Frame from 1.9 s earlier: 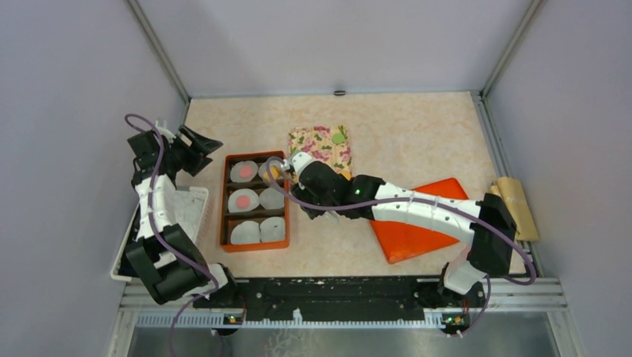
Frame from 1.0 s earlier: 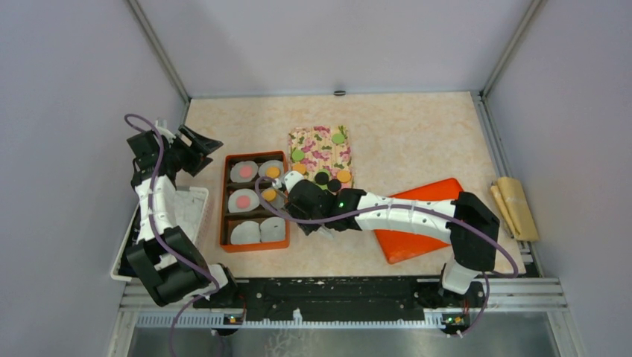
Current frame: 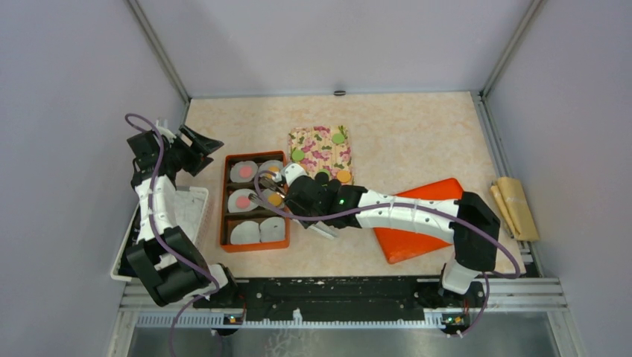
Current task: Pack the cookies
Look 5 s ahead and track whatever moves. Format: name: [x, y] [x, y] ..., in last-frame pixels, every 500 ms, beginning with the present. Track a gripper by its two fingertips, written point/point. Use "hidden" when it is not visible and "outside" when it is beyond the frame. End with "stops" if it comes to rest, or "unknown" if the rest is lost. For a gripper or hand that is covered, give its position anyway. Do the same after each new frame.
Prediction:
metal tongs: [299, 213] [342, 231] [342, 233] [346, 209] [359, 151] [364, 144] [371, 149] [379, 159] [379, 159] [374, 157] [382, 154]
robot's right gripper: [300, 214]/[311, 204] [311, 221]/[322, 209] [336, 234]/[343, 226] [336, 221]/[340, 217] [364, 140]/[369, 139] [386, 155]/[389, 153] [376, 162]/[390, 153] [374, 155]/[394, 149] [376, 164]/[396, 159] [376, 166]/[386, 164] [383, 164]/[388, 163]

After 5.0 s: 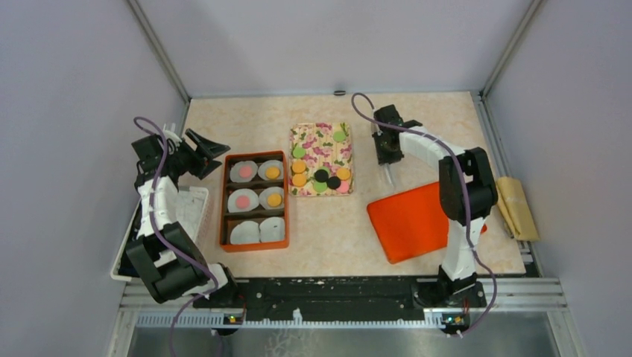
metal tongs: [382, 154] [382, 138] [378, 142] [356, 156] [347, 161] [336, 164] [332, 170] [339, 186] [342, 191] [331, 196] [310, 208]
black cookie: [321, 176] [321, 176] [321, 176] [321, 176] [321, 176] [320, 177] [319, 177] [320, 175] [320, 173] [305, 177] [275, 189]
robot's right gripper: [383, 163]/[388, 162] [380, 148]/[389, 146] [377, 150]/[384, 148] [350, 172]/[357, 168] [346, 180]/[353, 177] [330, 174]/[337, 170] [328, 184]/[336, 179] [339, 195]/[348, 188] [341, 198]/[350, 192] [341, 194]/[350, 188] [307, 220]/[313, 211]

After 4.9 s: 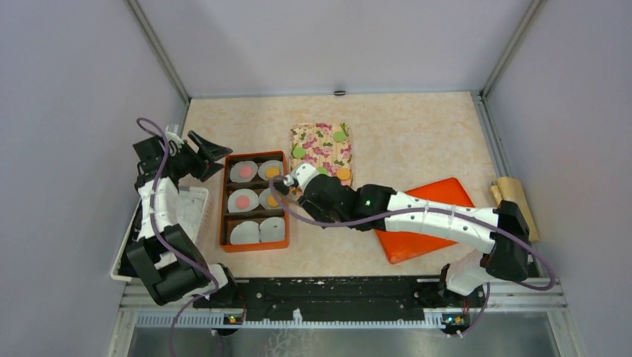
metal tongs: [314, 204] [284, 232] [278, 233] [283, 224] [300, 197] [341, 191] [356, 200] [356, 202] [355, 200] [340, 204] [316, 229]
black cookie: [279, 184] [246, 221] [240, 230] stops
black cookie: hidden [334, 182] [334, 182] [334, 182] hidden hidden [334, 182] [334, 182] [332, 181] [309, 180] [283, 214]
robot's right gripper: [315, 212]/[322, 203] [287, 238]/[292, 228] [276, 240]/[281, 230] [276, 239]/[282, 227] [296, 206]/[304, 195] [346, 201]/[356, 193] [355, 213]/[365, 205] [351, 210]/[361, 203] [349, 207]/[357, 201] [329, 202]/[337, 196] [304, 239]/[310, 231]

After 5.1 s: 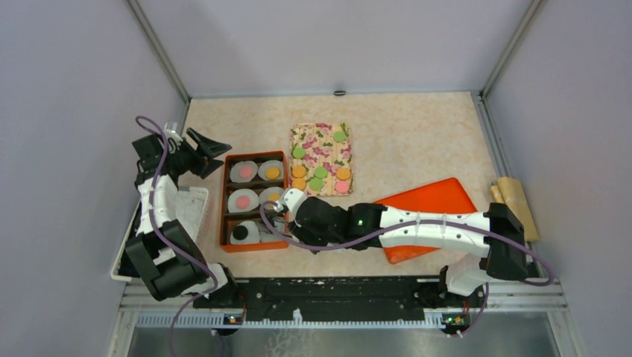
floral tray: [321, 159] [321, 159] [321, 159] [321, 159] [321, 159] [321, 159] [321, 159] [321, 159] [320, 159] [319, 158] [331, 146]
metal tongs: [310, 236] [310, 238] [309, 238] [324, 216] [371, 153] [392, 147] [405, 142] stops
robot's left gripper: [223, 160]/[230, 146] [224, 162]/[230, 147] [224, 162]/[230, 147] [223, 162]/[230, 147] [226, 154]/[227, 154] [230, 154]/[230, 154] [237, 155]/[237, 155] [244, 155]/[244, 155] stops
robot's right gripper: [303, 240]/[308, 231] [307, 243]/[312, 235] [306, 244]/[314, 232] [316, 230]/[319, 227] [375, 153]/[379, 153] [395, 151]/[398, 151] [399, 151]/[411, 151] [384, 136]/[398, 136] [349, 185]/[356, 183] [350, 181]/[351, 181] [371, 157]/[371, 157]

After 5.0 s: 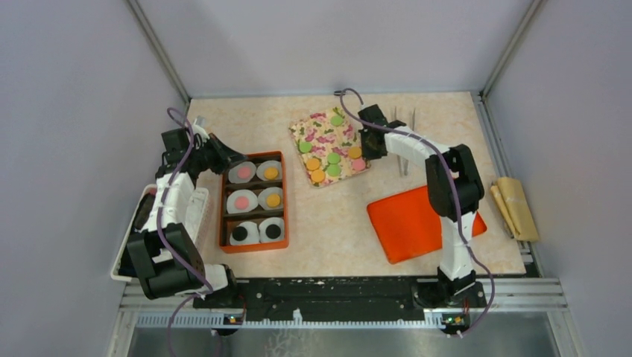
orange compartment box: [255, 201] [255, 201] [255, 201] [255, 201] [255, 201] [256, 207] [266, 215] [287, 199] [303, 176] stops
floral tray: [330, 147] [354, 123] stops
orange cookie: [275, 199] [275, 199] [275, 199] [275, 199] hidden [274, 202] [279, 204] [300, 187] [316, 167] stops
black cookie: [240, 233] [240, 233] [240, 233] [240, 233] [240, 233] [248, 239] [273, 249] [298, 231] [309, 208] [307, 207] [304, 208]
black cookie: [274, 231] [274, 231] [274, 231] [274, 231] [274, 231] [280, 231] [299, 227] [322, 208] [335, 189] [333, 190] [330, 191]
robot's left gripper: [247, 157]/[247, 157] [247, 158]/[247, 158] [247, 159]/[247, 159] [231, 148]/[234, 145] [228, 145]/[231, 143] [229, 148]/[233, 146] [232, 149]/[235, 147] [239, 155]/[241, 153] [264, 166]/[265, 166] [263, 158]/[264, 158] [259, 153]/[259, 153]
robot's right gripper: [369, 158]/[369, 158] [387, 144]/[387, 144] [376, 136]/[391, 136] [297, 186]/[310, 180] [281, 213]/[292, 206] [288, 234]/[294, 230] [315, 222]/[316, 222] [340, 197]/[341, 196] [348, 182]/[349, 181] [339, 184]/[351, 178] [335, 182]/[338, 180]

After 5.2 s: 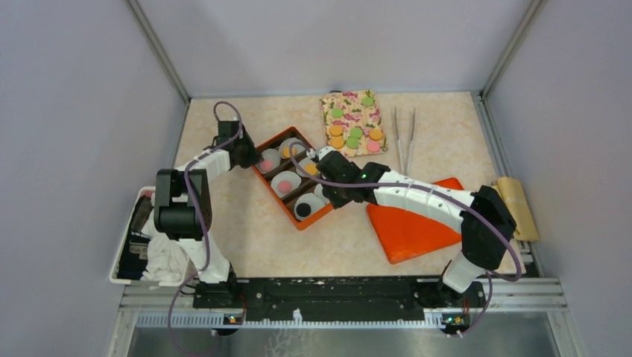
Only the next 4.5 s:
orange lid: [427, 220] [427, 220] [427, 220] [427, 220] [427, 220] [427, 220] [420, 220] [400, 212] [387, 211] [388, 210]
orange cookie: [311, 169] [305, 171] [297, 165] [296, 167] [295, 168] [295, 168] hidden hidden hidden hidden
black cookie: [303, 209] [304, 211] [315, 200] [324, 196] [325, 195] [325, 195] [325, 195] [326, 195] hidden hidden
black cookie: [328, 191] [326, 189] [325, 174] [326, 169] [326, 169] [326, 169] [326, 169] hidden hidden hidden
robot's left gripper: [263, 159]/[263, 159] [262, 179]/[262, 179] [264, 186]/[264, 186] [263, 180]/[270, 177] [271, 162]/[279, 158] [286, 163]/[294, 160] [311, 175]/[319, 174] [337, 194]/[346, 194] [342, 199]/[351, 199] [349, 201]/[353, 201]
robot's right gripper: [333, 199]/[334, 199] [339, 200]/[339, 199] [340, 182]/[340, 181] [353, 175]/[359, 173] [372, 219]/[379, 217] [376, 233]/[380, 231] [374, 233]/[374, 233] [356, 216]/[356, 216] [349, 221]/[349, 221] [348, 227]/[348, 226]

